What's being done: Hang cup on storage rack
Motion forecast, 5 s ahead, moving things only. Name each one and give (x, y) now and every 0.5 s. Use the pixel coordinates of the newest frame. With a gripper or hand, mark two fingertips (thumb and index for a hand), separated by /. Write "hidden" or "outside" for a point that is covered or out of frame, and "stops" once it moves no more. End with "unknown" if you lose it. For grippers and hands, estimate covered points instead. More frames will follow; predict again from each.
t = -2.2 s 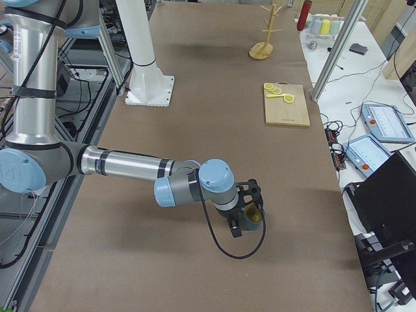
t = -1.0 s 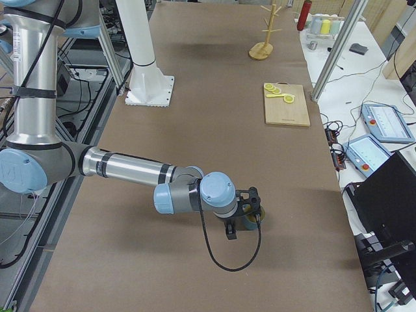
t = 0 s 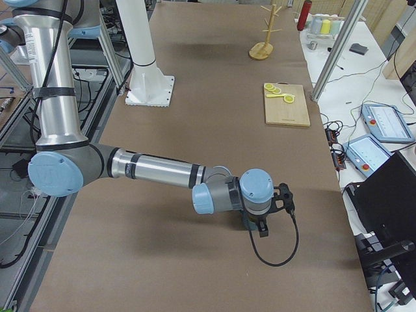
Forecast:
blue mug with yellow inside: (252, 216) (252, 216) (252, 216) (252, 216) (252, 216) (255, 208) (258, 198) (257, 171) (250, 128) (239, 96) (229, 86)
reacher tool with green handle: hidden hidden hidden hidden (373, 31) (364, 31) (353, 32) (346, 32) stops
human hand on the right: outside outside outside outside (394, 61)/(389, 66) (388, 59)/(383, 64) (381, 58)/(376, 63) (377, 57)/(372, 62) (376, 56)/(372, 61) (378, 55)/(375, 61) (379, 55)/(375, 61)
robot's right gripper: (262, 203)/(269, 226) (267, 198)/(274, 218) (261, 202)/(268, 222) (254, 214)/(259, 233) (251, 217)/(256, 235) (251, 218)/(255, 233) (255, 219)/(255, 220) (261, 179)/(261, 179) (250, 127)/(250, 128) (234, 90)/(234, 91) (228, 83)/(228, 84)

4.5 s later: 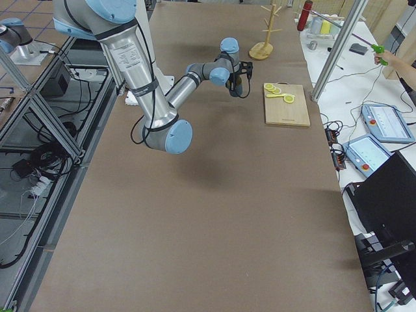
blue mug with yellow inside: (235, 88) (228, 85) (223, 84) stops
red bottle: (304, 16) (304, 15) (305, 15) (307, 15) (318, 29) (333, 49) (362, 80) (388, 109) hidden hidden hidden
reacher tool with green handle: (347, 31) (347, 31) (351, 32) (359, 34) (369, 42) (378, 53) hidden hidden hidden hidden hidden
human hand on the right: (378, 55)/(375, 61) (379, 55)/(375, 61) (382, 56)/(379, 63) (392, 59)/(389, 65) outside outside outside outside outside outside outside
robot's left gripper: (241, 1)/(240, 5) (241, 2)/(240, 5) (241, 2)/(239, 5) (241, 2)/(239, 6) (242, 5)/(240, 7) (245, 15)/(241, 15) (246, 30)/(239, 31) (236, 47)/(229, 49) (222, 59)/(214, 64) (216, 70)/(208, 75) (215, 75)/(208, 80)
robot's right gripper: (233, 88)/(233, 89) (228, 83)/(228, 84) (222, 88)/(222, 88) (221, 86)/(221, 90) (230, 79)/(230, 90) (245, 99)/(247, 112) (256, 123)/(260, 138) (262, 136)/(267, 151) (264, 141)/(270, 156) (267, 144)/(272, 160) (267, 145)/(273, 161)

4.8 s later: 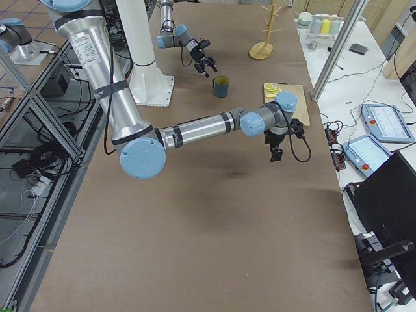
blue mug with yellow inside: (221, 86) (221, 86) (221, 86) (221, 87) (221, 87) (226, 84) (238, 74) (254, 58) (272, 38) (279, 27) (280, 19)
robot's left gripper: (215, 74)/(208, 79) (216, 77)/(208, 83) (217, 79)/(210, 84) (217, 81)/(211, 86) (217, 83)/(213, 87) (217, 84)/(215, 85) (229, 74)/(227, 75) (246, 58)/(245, 58) (266, 34)/(267, 33) (272, 25)/(274, 23) (275, 16)/(277, 13)

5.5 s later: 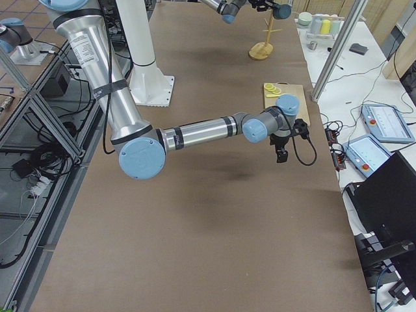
blue mug with yellow inside: (281, 12) (281, 13) (279, 16) (277, 19) stops
robot's left gripper: (273, 11)/(275, 8) (272, 13)/(274, 10) (268, 15)/(270, 12) (265, 17)/(270, 10) (261, 17)/(269, 4) (256, 20)/(263, 6) (253, 21)/(257, 11) (254, 20)/(255, 15) (256, 13)/(255, 16) (256, 5)/(255, 13) outside/(255, 8)
robot's right gripper: (272, 146)/(279, 162) (272, 143)/(279, 159) (272, 141)/(279, 157) (272, 139)/(278, 155) (272, 139)/(278, 155) (272, 141)/(278, 158) (272, 142)/(279, 159) (277, 153)/(282, 171) (278, 172)/(285, 192) (275, 181)/(282, 202) (273, 184)/(279, 205)

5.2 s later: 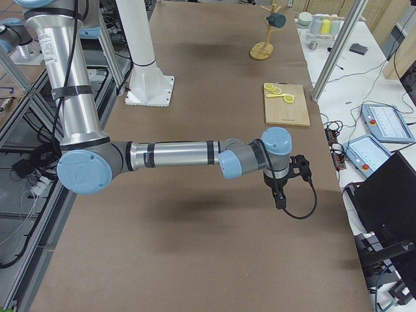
robot's left gripper: outside/(253, 6) outside/(248, 3) outside/(242, 2) outside/(235, 3) stops
robot's right gripper: (272, 185)/(279, 206) (272, 189)/(278, 211) (269, 193)/(274, 214) (270, 188)/(274, 211) (270, 186)/(274, 209) (270, 186)/(275, 209) (267, 186)/(273, 209) (265, 185)/(272, 208) (265, 185)/(272, 207) (265, 184)/(272, 207) (264, 180)/(271, 202)

